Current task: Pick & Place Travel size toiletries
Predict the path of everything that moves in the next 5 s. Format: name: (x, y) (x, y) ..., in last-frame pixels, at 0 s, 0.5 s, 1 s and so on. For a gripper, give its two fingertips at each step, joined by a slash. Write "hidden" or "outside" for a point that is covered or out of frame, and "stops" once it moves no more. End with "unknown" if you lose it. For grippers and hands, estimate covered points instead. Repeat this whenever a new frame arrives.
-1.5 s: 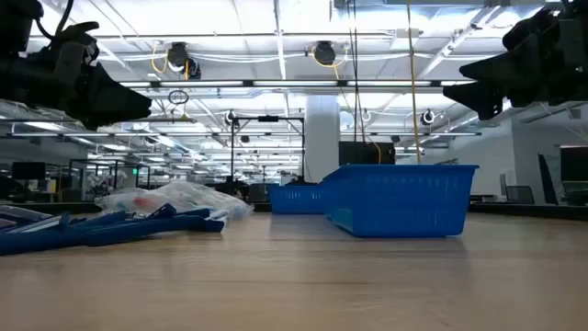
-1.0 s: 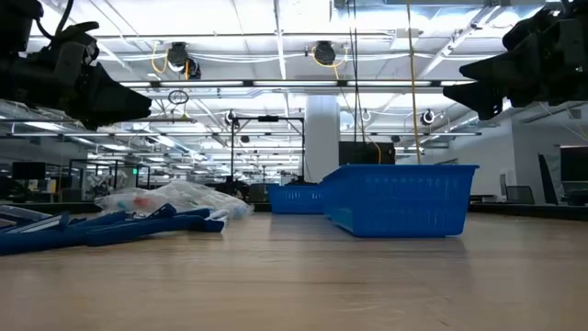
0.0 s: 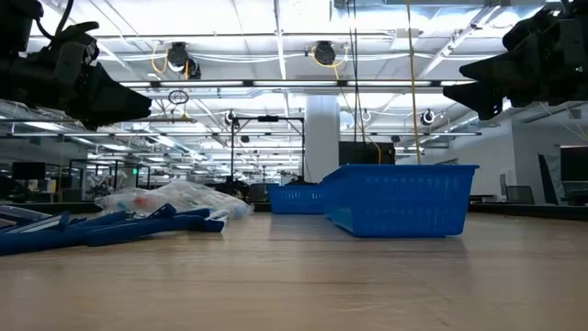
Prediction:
white plastic-wrapped packet: (206, 197) (206, 197) (206, 197) (206, 197) (206, 197) (205, 197) (208, 191) (228, 158) (252, 112) (278, 81) (308, 58)
robot's left gripper: (153, 109)/(153, 101) (153, 109)/(153, 101) (153, 109)/(153, 101) (155, 94)/(156, 82) (175, 100)/(185, 96) (215, 164)/(231, 165) (207, 203)/(224, 203) (226, 188)/(226, 188) (256, 94)/(257, 94) (275, 64)/(275, 64) (304, 48)/(305, 48)
robot's right gripper: (461, 89)/(446, 105) (461, 89)/(446, 105) (461, 89)/(446, 105) (461, 89)/(446, 105) (461, 89)/(446, 105) (461, 89)/(446, 105) (461, 89)/(446, 105) (454, 39)/(444, 62) (460, 16)/(448, 46) (440, 92)/(449, 112) (414, 89)/(423, 103)

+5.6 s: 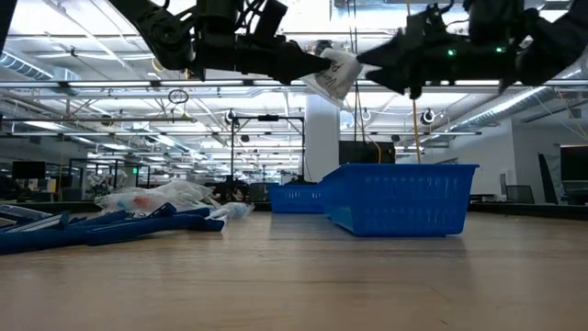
white plastic-wrapped packet: (333, 74) (332, 79) (339, 92) (370, 137) (381, 169) hidden hidden hidden hidden hidden hidden
robot's left gripper: (330, 63)/(330, 63) (330, 67)/(330, 67) (322, 64)/(328, 65) (274, 83)/(290, 94) (264, 116)/(280, 120) (263, 119)/(279, 124) (250, 130)/(264, 137) (220, 146)/(234, 150) (229, 141)/(244, 145) (227, 143)/(242, 146) (177, 173)/(194, 176)
robot's right gripper: (354, 62)/(361, 77) (340, 68)/(344, 77) (343, 80)/(344, 81) (383, 131)/(383, 130) (387, 163)/(389, 162) (375, 142)/(389, 143) (372, 149)/(386, 152) (393, 158)/(408, 156) (385, 179)/(396, 179) (363, 149)/(370, 154) (358, 71)/(358, 79)

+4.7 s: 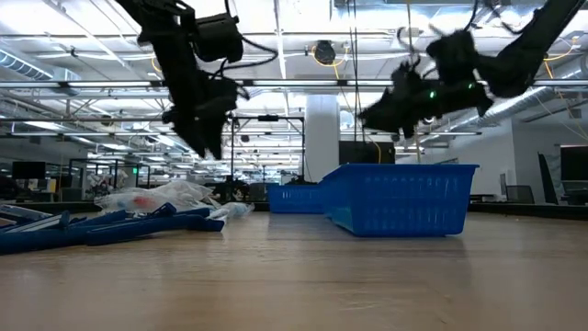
white plastic-wrapped packet: (180, 192) (179, 194) (182, 193) (251, 132) (307, 44) (316, 60) (325, 76) (338, 100) (355, 137) (363, 165) hidden
robot's left gripper: (205, 159)/(219, 161) (161, 182)/(181, 188) (169, 194)/(176, 195) (251, 129)/(251, 129) (304, 46)/(304, 46) (322, 89)/(322, 89) (327, 81)/(327, 81) (308, 75)/(314, 71) (252, 101)/(264, 105) (236, 144)/(247, 150) (233, 147)/(244, 153)
robot's right gripper: (357, 111)/(361, 118) (357, 66)/(356, 75) (355, 72)/(356, 79) (362, 102)/(367, 104) (353, 87)/(352, 93) (337, 78)/(338, 88) (337, 79)/(336, 84) (337, 87)/(337, 88) (363, 132)/(364, 132) (369, 171)/(371, 171) (363, 151)/(375, 154)

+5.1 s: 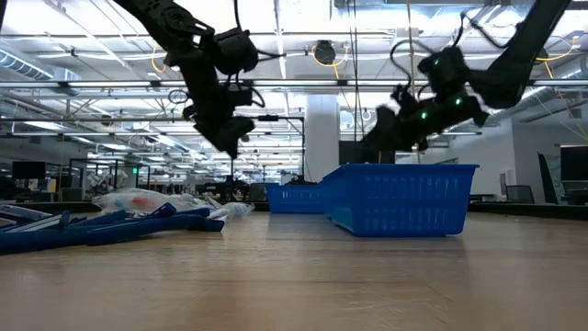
white plastic-wrapped packet: (176, 202) (176, 202) (176, 202) (176, 202) (175, 203) (174, 203) (232, 155) (293, 101) (318, 78) (320, 88) (321, 94)
robot's left gripper: (225, 152)/(236, 158) (181, 185)/(194, 189) (167, 200)/(180, 202) (179, 199)/(179, 199) (162, 192)/(172, 194) (152, 208)/(173, 210) (191, 187)/(192, 187) (305, 76)/(306, 76) (312, 83)/(313, 83) (309, 90)/(309, 90) (319, 92)/(319, 93)
robot's right gripper: (363, 138)/(375, 143) (367, 109)/(376, 116) (367, 109)/(376, 116) (367, 109)/(376, 116) (368, 111)/(376, 117) (368, 111)/(376, 117) (367, 110)/(376, 117) (349, 91)/(354, 102) (335, 86)/(341, 97) (332, 80)/(338, 92) (320, 92)/(327, 101)

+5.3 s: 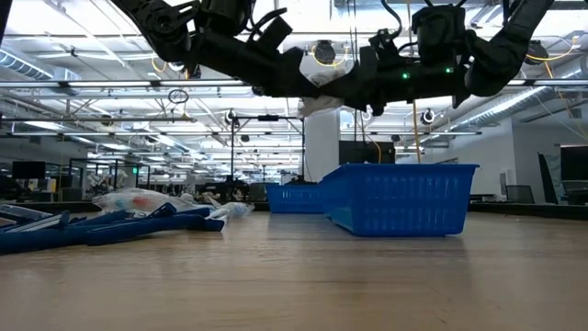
white plastic-wrapped packet: (322, 94) (343, 119) (369, 154) (376, 173) (371, 176) hidden hidden hidden hidden hidden hidden
blue toothbrush in clear wrapper: (208, 209) (208, 209) (208, 209) (208, 209) (208, 209) (208, 209) (208, 209) (206, 209) (198, 209) (207, 185) (248, 137)
red toothbrush in clear wrapper: (140, 201) (140, 201) (140, 201) (140, 201) (140, 201) (140, 201) (140, 201) (139, 201) (135, 200) (115, 202) (113, 202)
robot's left gripper: (317, 93)/(320, 92) (298, 76)/(314, 78) (292, 86)/(309, 90) (294, 94)/(311, 95) (294, 94)/(311, 96) (290, 107)/(305, 110) (247, 172)/(258, 172) (224, 208)/(236, 211) (221, 219)/(231, 221) (239, 197)/(240, 197) (282, 105)/(283, 106)
robot's right gripper: (323, 94)/(326, 99) (346, 118)/(346, 118) (372, 157)/(372, 157) (378, 190)/(379, 190) (370, 170)/(378, 170) (364, 154)/(378, 156) (352, 92)/(359, 103) (350, 85)/(354, 96) stops

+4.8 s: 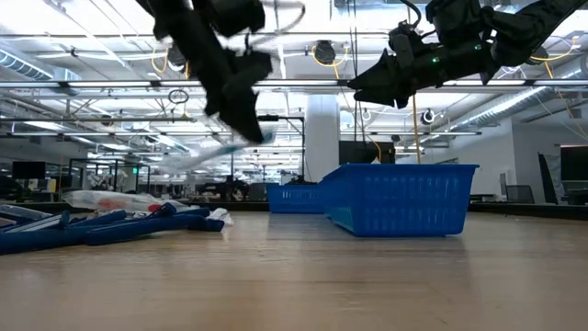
blue toothbrush in clear wrapper: (218, 153) (292, 113) (297, 148) hidden hidden hidden hidden hidden hidden hidden hidden
robot's left gripper: (261, 142)/(262, 142) (312, 95)/(312, 95) (315, 133)/(316, 134) (314, 139)/(315, 140) (302, 145)/(310, 148) (281, 139)/(294, 147) (204, 144)/(220, 143) (176, 178)/(190, 179) (170, 192)/(186, 195) (164, 212)/(177, 215) (180, 206)/(181, 206)
robot's right gripper: (350, 87)/(354, 97) (350, 87)/(354, 97) (350, 87)/(354, 97) (350, 88)/(354, 97) (351, 89)/(355, 99) (351, 93)/(356, 102) (353, 96)/(357, 105) stops

